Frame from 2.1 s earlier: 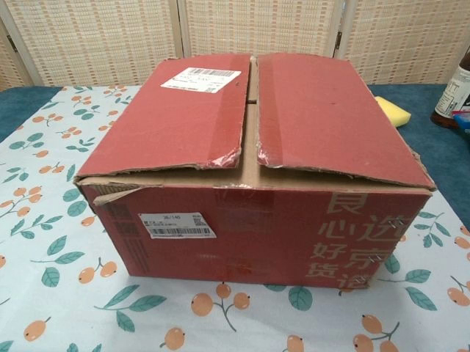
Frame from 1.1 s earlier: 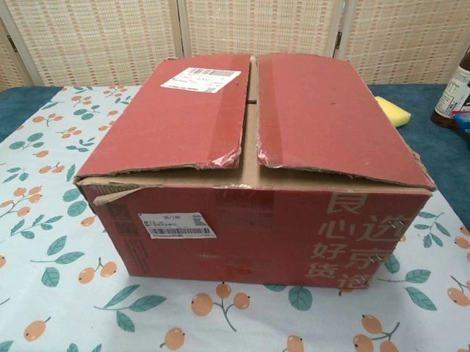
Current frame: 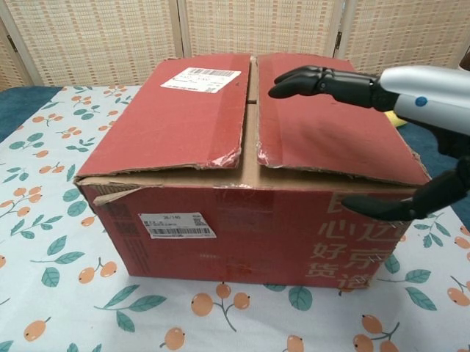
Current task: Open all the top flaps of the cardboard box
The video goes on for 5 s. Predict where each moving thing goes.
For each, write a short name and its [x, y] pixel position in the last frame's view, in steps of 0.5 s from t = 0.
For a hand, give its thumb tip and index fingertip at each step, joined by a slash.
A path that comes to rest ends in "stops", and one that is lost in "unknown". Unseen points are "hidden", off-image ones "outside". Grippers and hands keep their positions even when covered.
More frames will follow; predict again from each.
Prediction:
red cardboard box: [253, 169] [253, 169] [253, 168] [256, 162] [266, 157] [260, 166] stops
left robot hand: outside outside outside outside outside outside outside [83, 135]/[124, 34] [131, 135]/[175, 51] [147, 158]/[195, 47] [169, 166]/[212, 70]
right robot hand: [342, 202]/[269, 94] [301, 181]/[239, 81] [286, 153]/[234, 48] [298, 113]/[272, 0] outside outside outside outside outside outside outside

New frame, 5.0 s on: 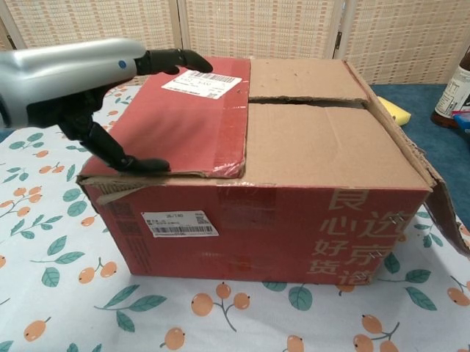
red cardboard box: [259, 168] [259, 168] [259, 168] [259, 168] [259, 167] [259, 164] [241, 153] [229, 149] [237, 157] [248, 165] [248, 165]
left robot hand: [169, 166]/[212, 70] [151, 166]/[202, 51] [157, 178]/[212, 65] [169, 175]/[218, 59] [171, 167]/[222, 45] [149, 133]/[184, 0] [100, 97]/[121, 0] [48, 67]/[59, 0] [1, 67]/[0, 0] outside outside

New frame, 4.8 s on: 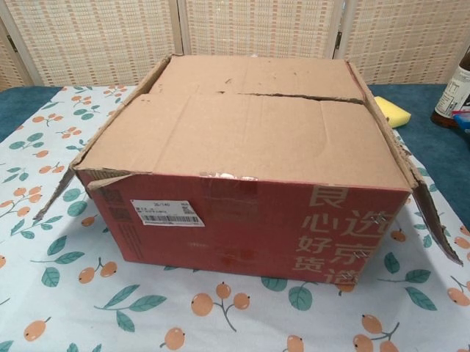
red cardboard box: [248, 165] [248, 165] [248, 165] [248, 159] [248, 149] [248, 148] [248, 160] [248, 165] [248, 165] [248, 163] [248, 150]
right robot hand: outside [358, 94]/[324, 18] [336, 95]/[307, 24] [322, 66]/[298, 17] outside outside [344, 12]/[323, 0] [332, 31]/[311, 8] [317, 66]/[291, 36] [321, 54]/[285, 25] outside

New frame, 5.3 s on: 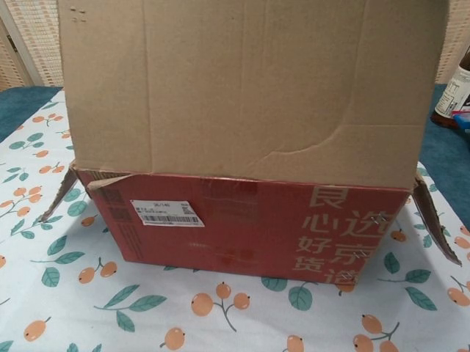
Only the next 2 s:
red cardboard box: [248, 138] [245, 137] [243, 163] [245, 194] [245, 201]
right robot hand: outside outside [444, 5]/[414, 0] [449, 12]/[441, 0] outside

